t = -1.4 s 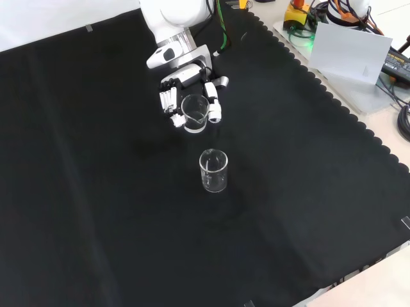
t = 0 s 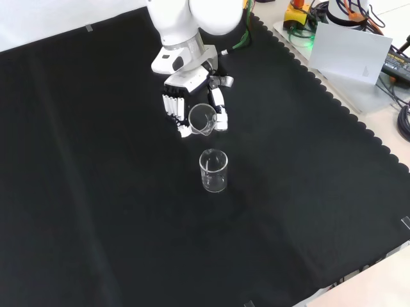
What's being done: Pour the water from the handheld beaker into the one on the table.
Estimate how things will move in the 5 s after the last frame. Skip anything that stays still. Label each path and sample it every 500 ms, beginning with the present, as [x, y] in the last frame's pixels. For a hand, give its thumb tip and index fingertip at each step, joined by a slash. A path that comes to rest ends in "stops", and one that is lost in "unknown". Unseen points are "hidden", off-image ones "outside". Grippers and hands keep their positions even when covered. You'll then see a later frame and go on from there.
clear glass beaker: [202, 119] [201, 122] [201, 126] [201, 129] [203, 131] [204, 133] [204, 134] [206, 134] [207, 135] stops
white five-fingered robot hand: [220, 127]/[188, 134] [220, 131]/[187, 138] [219, 135]/[186, 141] [218, 139]/[185, 145] [219, 140]/[187, 148] [220, 142]/[188, 150] [220, 143]/[188, 152] [221, 144]/[189, 153] [222, 144]/[190, 154] stops

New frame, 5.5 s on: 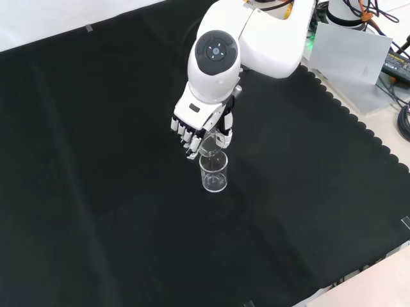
clear glass beaker: [209, 137] [210, 138] [212, 139] [212, 139] [213, 138] [213, 137] [212, 135] [212, 134] [208, 127] [206, 120] [204, 115]
white five-fingered robot hand: [224, 145]/[192, 157] [224, 146]/[193, 158] [226, 147]/[194, 159] [226, 147]/[195, 159] [226, 146]/[194, 158] [226, 144]/[194, 157] [226, 142]/[194, 154] [227, 141]/[195, 152] [224, 134]/[192, 145] [223, 128]/[190, 138] [222, 123]/[189, 132]

